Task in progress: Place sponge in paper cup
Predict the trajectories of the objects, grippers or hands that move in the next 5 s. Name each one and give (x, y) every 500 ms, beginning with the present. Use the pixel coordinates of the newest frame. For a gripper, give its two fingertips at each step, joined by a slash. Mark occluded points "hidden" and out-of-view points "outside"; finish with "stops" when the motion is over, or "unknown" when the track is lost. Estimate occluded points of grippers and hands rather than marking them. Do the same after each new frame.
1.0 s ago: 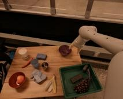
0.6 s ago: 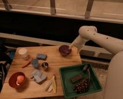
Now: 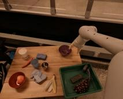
robot's right gripper: (70, 48)/(79, 53) (70, 48)/(79, 53) (70, 48)/(79, 53) (70, 48)/(79, 53) (64, 48)/(73, 51) (52, 49)/(61, 52) (51, 49)/(61, 52) (46, 49)/(55, 51) (40, 51)/(49, 53) (39, 52)/(49, 54) (41, 54)/(50, 55)

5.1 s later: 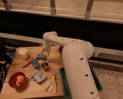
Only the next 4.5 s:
blue sponge: (42, 57) (42, 57) (40, 56) (38, 55) (36, 53) (33, 49) (27, 48) (23, 48) (20, 49) (21, 50)
robot's right gripper: (41, 54)/(50, 55) (42, 55)/(50, 56) (41, 57)/(46, 58) (43, 57)/(44, 57) (42, 53)/(43, 53) (39, 49)/(40, 49) (33, 46)/(33, 46) (27, 47)/(28, 47) (24, 48)/(29, 48) (23, 49)/(32, 49)

